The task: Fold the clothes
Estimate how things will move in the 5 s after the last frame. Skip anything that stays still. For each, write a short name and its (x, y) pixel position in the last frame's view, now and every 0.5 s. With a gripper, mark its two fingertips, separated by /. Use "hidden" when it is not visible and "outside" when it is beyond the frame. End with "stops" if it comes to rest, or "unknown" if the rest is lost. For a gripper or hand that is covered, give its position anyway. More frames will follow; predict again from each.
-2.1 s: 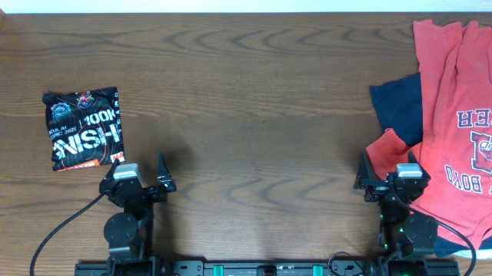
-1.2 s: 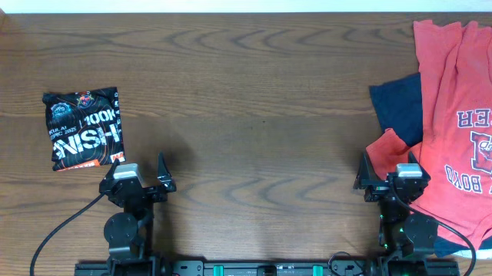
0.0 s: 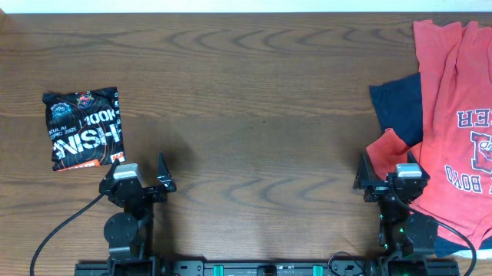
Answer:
red soccer T-shirt: (454, 134) (454, 134) (454, 134) (450, 123) (447, 110) (443, 96) (402, 100) (359, 107) (347, 112) (342, 113) (342, 113)
robot's left gripper: (120, 161)/(160, 154) (119, 160)/(160, 152) (126, 163)/(165, 155) (135, 164)/(173, 157) (136, 164)/(174, 157) (136, 161)/(174, 154) (136, 160)/(173, 154) (136, 159)/(173, 153) (156, 144)/(186, 129) (217, 147)/(242, 133) (245, 134)/(245, 134)
robot's right gripper: (362, 154)/(406, 152) (370, 144)/(415, 145) (357, 141)/(397, 139) (368, 169)/(407, 176) (387, 181)/(387, 181) (401, 103)/(401, 103) (308, 107)/(308, 107) (227, 111)/(240, 100) (337, 84)/(380, 82) (380, 102)/(423, 111) (379, 103)/(422, 111)

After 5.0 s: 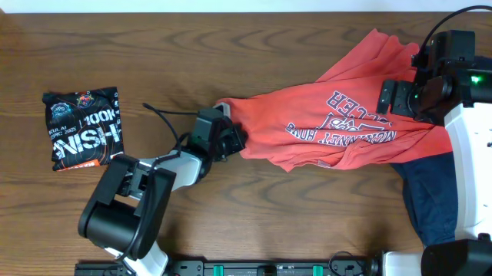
red soccer T-shirt: (342, 113) (261, 89) (247, 87) (234, 86) (229, 93) (219, 111) (217, 113) (217, 113) (217, 113) (217, 114) (226, 117)
robot's left gripper: (245, 134)/(245, 134) (138, 65)/(151, 51) (203, 129)/(229, 110) (254, 138)/(268, 130) (224, 166)/(224, 165) (167, 182)/(167, 181) (153, 189)/(154, 189) stops
robot's right gripper: (379, 103)/(422, 111) (379, 103)/(422, 112) (379, 103)/(422, 112) (379, 104)/(422, 113) (378, 103)/(421, 111) (338, 111)/(370, 116) (326, 113)/(351, 124) (331, 116)/(350, 126) (338, 112)/(354, 121) (338, 113)/(342, 115) (362, 129)/(362, 129)

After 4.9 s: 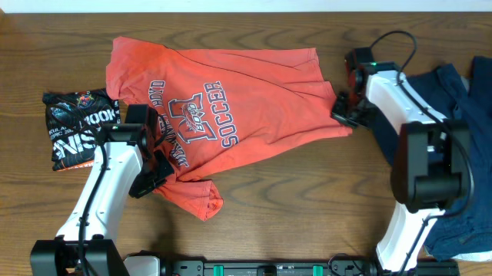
red soccer T-shirt: (218, 114) (258, 126) (258, 126) (257, 125) (255, 121) (254, 117) stops
robot's left gripper: (154, 187)/(154, 186) (150, 202)/(175, 187) (198, 194)/(223, 182) (203, 187)/(204, 187) (141, 195)/(163, 178) (165, 195)/(188, 179) (180, 188)/(198, 171) (177, 184)/(190, 171) (167, 183)/(187, 168) (171, 193)/(187, 175) (182, 176)/(185, 173)
robot's right gripper: (348, 126)/(348, 126) (407, 120)/(407, 120) stops

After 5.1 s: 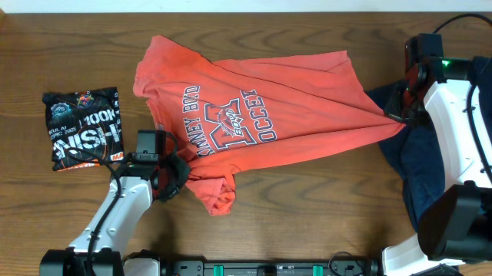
red soccer T-shirt: (254, 116) (250, 109) (243, 93) (258, 113) (254, 81) (246, 19) (265, 74) (273, 97) (273, 98) (269, 95) (269, 95)
robot's left gripper: (184, 177)/(185, 177) (165, 136)/(166, 135) (72, 73)/(73, 72) (52, 58)/(53, 58) outside outside (153, 103)/(153, 103) (169, 175)/(170, 174) (158, 146)/(158, 146) (164, 108)/(165, 107) (169, 122)/(182, 108)
robot's right gripper: (405, 119)/(405, 119) (399, 112)/(399, 112) (470, 52)/(470, 52) outside outside outside (441, 78)/(441, 78) (412, 155)/(412, 155) (409, 120)/(409, 120) (401, 89)/(401, 89) (384, 89)/(406, 96)

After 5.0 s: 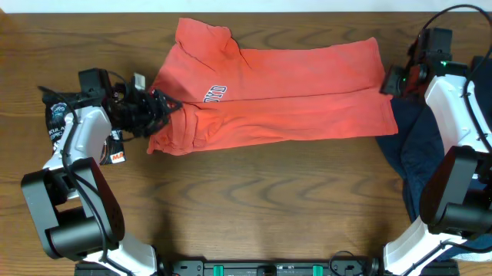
red soccer T-shirt: (269, 95) (269, 95) (269, 95) (269, 95) (269, 95) (268, 96) (262, 100) (253, 126) stops
robot's left gripper: (169, 122)/(182, 108) (156, 149)/(176, 137) (142, 155)/(165, 144) (144, 147)/(158, 140) (139, 155)/(153, 149) (143, 150)/(158, 143) (133, 154)/(134, 154) (123, 185)/(123, 185) (111, 181)/(123, 174) (122, 149)/(140, 137) (134, 146)/(152, 134)
robot's right gripper: (384, 89)/(406, 96) (372, 115)/(389, 119) (368, 126)/(380, 129) (368, 126)/(380, 129) (368, 126)/(380, 129) (368, 126)/(380, 129) (368, 127)/(381, 130) (372, 151)/(377, 152) (370, 155)/(381, 159) (395, 111)/(397, 112) (393, 120)/(393, 120)

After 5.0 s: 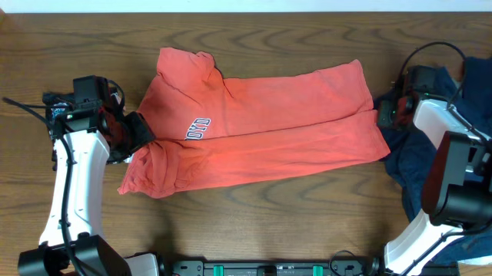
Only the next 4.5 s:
navy blue garment: (444, 159) (463, 165) (459, 164) (456, 163) stops
robot's left gripper: (134, 146)/(152, 134) (135, 146)/(152, 134) (136, 100)/(157, 91) (136, 55)/(163, 48) (161, 61)/(180, 58) (166, 54)/(167, 54) (172, 79)/(173, 79) (174, 94)/(175, 93) (175, 95)/(175, 95) (155, 83)/(156, 82)
robot's right gripper: (393, 120)/(393, 120) (471, 143)/(474, 145) (426, 92)/(440, 101) (381, 100)/(397, 107) (367, 106)/(382, 111) (369, 96)/(387, 101) (365, 69)/(386, 73) (351, 62)/(370, 66) (353, 63)/(353, 63) (359, 66)/(359, 66)

